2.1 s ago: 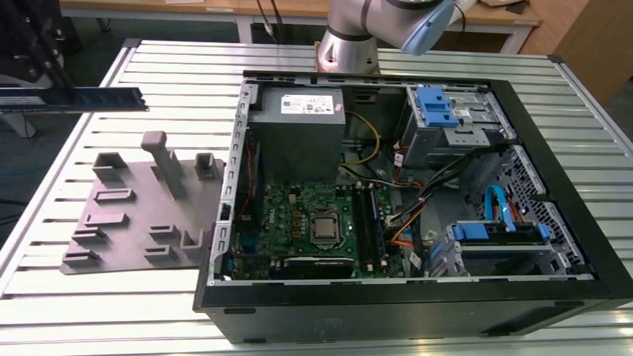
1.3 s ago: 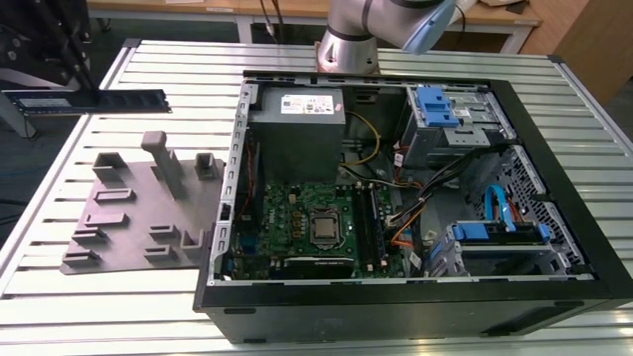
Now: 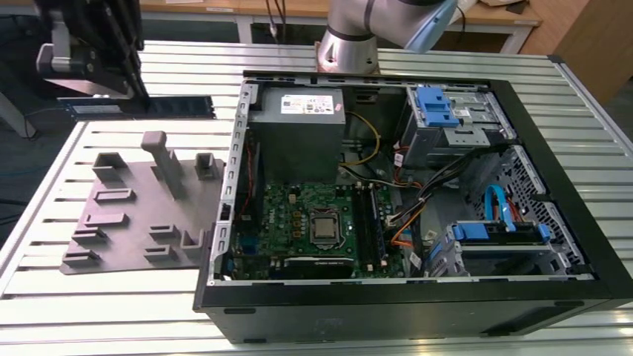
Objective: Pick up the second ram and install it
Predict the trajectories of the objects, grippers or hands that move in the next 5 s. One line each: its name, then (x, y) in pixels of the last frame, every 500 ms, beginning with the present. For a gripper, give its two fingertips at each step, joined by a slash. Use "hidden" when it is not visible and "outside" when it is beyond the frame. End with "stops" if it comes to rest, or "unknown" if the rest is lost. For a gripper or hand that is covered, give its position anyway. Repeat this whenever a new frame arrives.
blue RAM stick: (136, 108) (151, 113) (166, 117) (179, 122) (191, 127) (203, 132) (216, 135) (230, 138) (247, 140) (263, 140) (277, 141)
gripper: (140, 109)/(140, 110) (155, 114)/(155, 115) (169, 118)/(169, 119) (182, 123)/(182, 124) (193, 128)/(193, 129) (204, 132)/(204, 133) (215, 137)/(215, 138) (231, 139)/(231, 140) (249, 140)/(248, 141) (264, 141)/(264, 142) (279, 142)/(279, 143)

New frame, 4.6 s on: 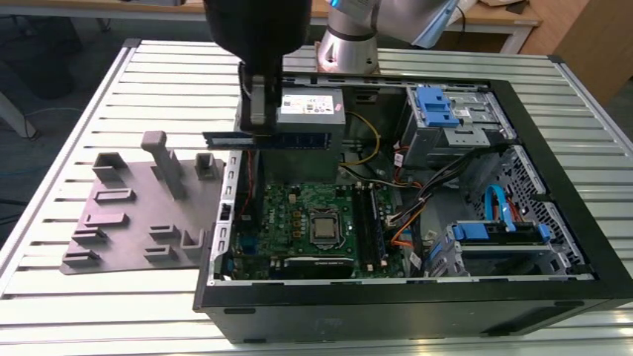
blue RAM stick: (266, 140) (280, 142) (295, 143) (308, 144) (321, 145) (333, 146) (345, 147) (358, 148) (367, 150) (375, 152) (383, 155)
gripper: (267, 141)/(267, 142) (281, 143)/(281, 143) (296, 144)/(296, 144) (309, 145)/(309, 145) (321, 145)/(321, 146) (332, 146)/(332, 147) (345, 147)/(345, 148) (358, 148)/(358, 149) (370, 150)/(370, 150) (382, 151)/(382, 152) (392, 153)/(392, 154)

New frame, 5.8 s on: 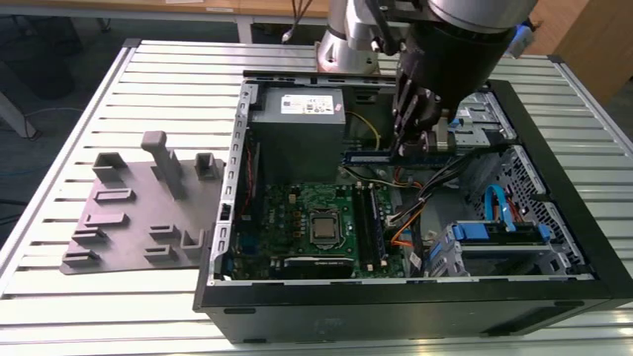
blue RAM stick: (397, 158) (382, 162) (370, 166) (368, 171) (366, 175) (364, 180) (362, 185) (362, 189) (362, 193) (362, 197) (357, 198)
gripper: (396, 159)/(396, 160) (378, 162)/(378, 163) (367, 167)/(367, 168) (364, 172)/(364, 173) (363, 176)/(363, 177) (362, 181)/(362, 181) (361, 185)/(361, 186) (360, 189)/(360, 189) (359, 193)/(359, 193) (358, 196)/(358, 197) (348, 199)/(348, 199)

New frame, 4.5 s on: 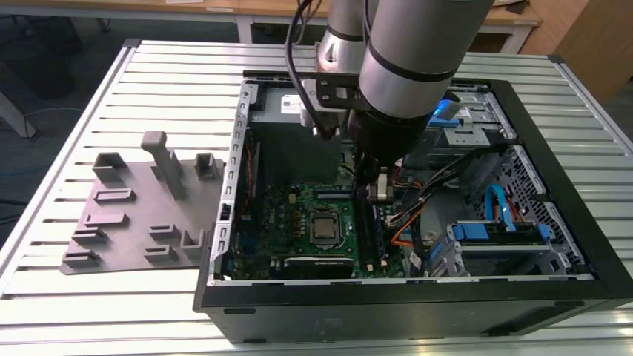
blue RAM stick: (362, 197) (357, 198) (353, 199) stops
gripper: (358, 196)/(358, 197) (348, 199)/(348, 199) stops

